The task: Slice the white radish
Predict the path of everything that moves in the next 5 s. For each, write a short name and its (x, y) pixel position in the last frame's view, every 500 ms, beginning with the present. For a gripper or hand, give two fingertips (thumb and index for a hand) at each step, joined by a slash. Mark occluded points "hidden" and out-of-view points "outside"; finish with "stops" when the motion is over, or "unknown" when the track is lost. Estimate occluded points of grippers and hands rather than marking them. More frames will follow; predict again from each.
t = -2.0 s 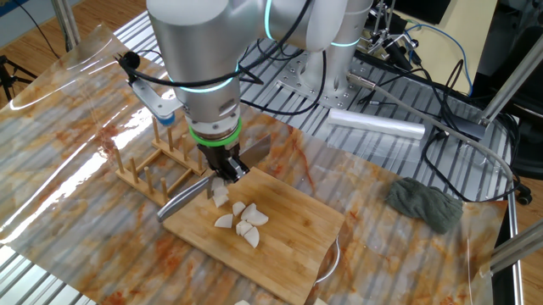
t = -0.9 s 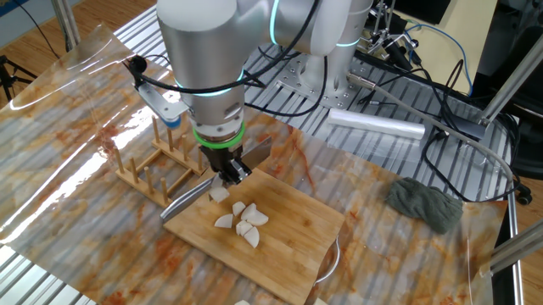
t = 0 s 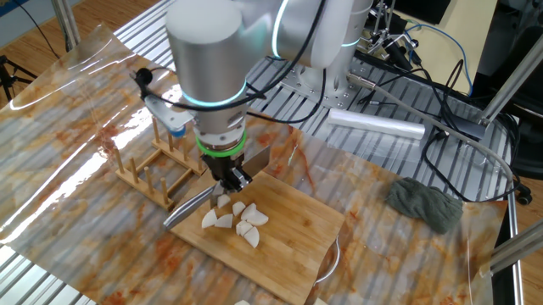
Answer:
steel cleaver: (227, 184) (227, 179) (226, 174) (224, 171) (223, 172) (223, 176) (223, 182) (224, 182) (224, 185) (226, 182) (225, 174)
white radish slice: (218, 190) (219, 185) (219, 179) (217, 177) (215, 178) (215, 182) (216, 188) (215, 188) (216, 190) (218, 187) (218, 180)
gripper: (230, 191)/(230, 191) (234, 185)/(234, 185) (232, 181)/(231, 180) (227, 180)/(227, 180) (227, 178)/(226, 178) (227, 188)/(226, 187) (226, 189)/(226, 189) (226, 189)/(226, 188) (227, 191)/(227, 191) (229, 189)/(229, 189) (225, 181)/(224, 181)

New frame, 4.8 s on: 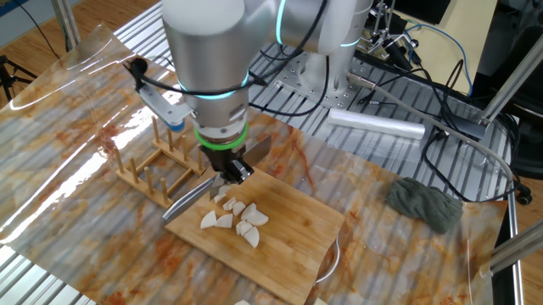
steel cleaver: (227, 175) (223, 174) (220, 174) (220, 176) (220, 178) (220, 181) (223, 181) (224, 180) (223, 182) stops
white radish slice: (219, 180) (215, 180) (212, 180) (212, 182) (212, 184) (212, 186) (215, 187) (216, 187) (215, 190) stops
white radish slice: (223, 189) (220, 189) (217, 188) (216, 190) (214, 192) (212, 195) (212, 199) (213, 200) (212, 202) stops

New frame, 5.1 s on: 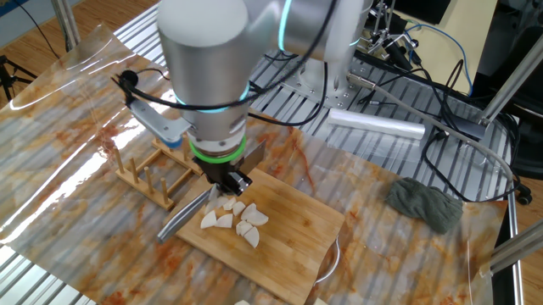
steel cleaver: (221, 186) (216, 190) (218, 186) (217, 188) (215, 190) (213, 192) (214, 198) (217, 208) (213, 221) (213, 215) (192, 187)
white radish slice: (221, 202) (216, 206) (218, 203) hidden hidden (204, 230) stops
white radish slice: (214, 193) (209, 197) (210, 193) hidden hidden (187, 272) hidden hidden hidden (187, 272) (187, 272)
white radish slice: (210, 206) (205, 209) (207, 206) hidden (208, 204) hidden hidden hidden (215, 249) stops
human hand: outside (157, 303)/(176, 273) (174, 240)/(194, 198) (179, 240)/(199, 199) (185, 247)/(208, 206) (189, 253)/(214, 214) (187, 256)/(210, 224) (182, 258)/(204, 239) (171, 256)/(194, 230) outside outside
gripper: (225, 193)/(225, 193) (221, 197)/(221, 197) (223, 194)/(222, 194) (220, 197)/(220, 197) (218, 201)/(218, 200) (217, 201)/(216, 201) (218, 201)/(218, 201) (231, 206)/(231, 205) (224, 216)/(224, 216) (229, 206)/(228, 205) (212, 176)/(211, 176)

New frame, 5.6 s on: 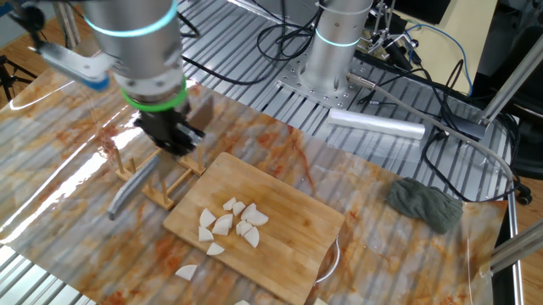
steel cleaver: (167, 152) (164, 153) (159, 154) (154, 155) (156, 159) (158, 165) (161, 171) (162, 177) stops
gripper: (173, 156)/(173, 156) (161, 155)/(161, 155) (159, 159)/(159, 159) (162, 160)/(162, 160) (164, 166)/(163, 166) (165, 172)/(165, 172) (167, 178)/(167, 178) (168, 184)/(168, 183) (169, 186)/(168, 185) (175, 188)/(163, 181) (174, 184)/(160, 176)

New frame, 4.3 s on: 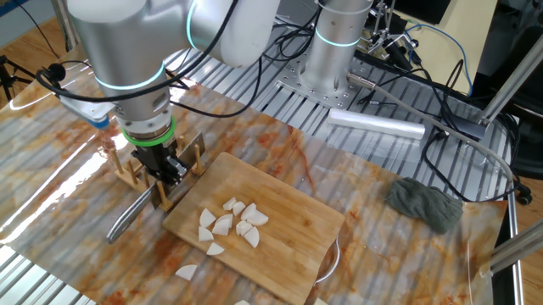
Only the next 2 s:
gripper: (169, 186)/(167, 185) (175, 188)/(161, 180) (174, 179)/(160, 171) (180, 170)/(165, 163) (198, 170)/(193, 168)

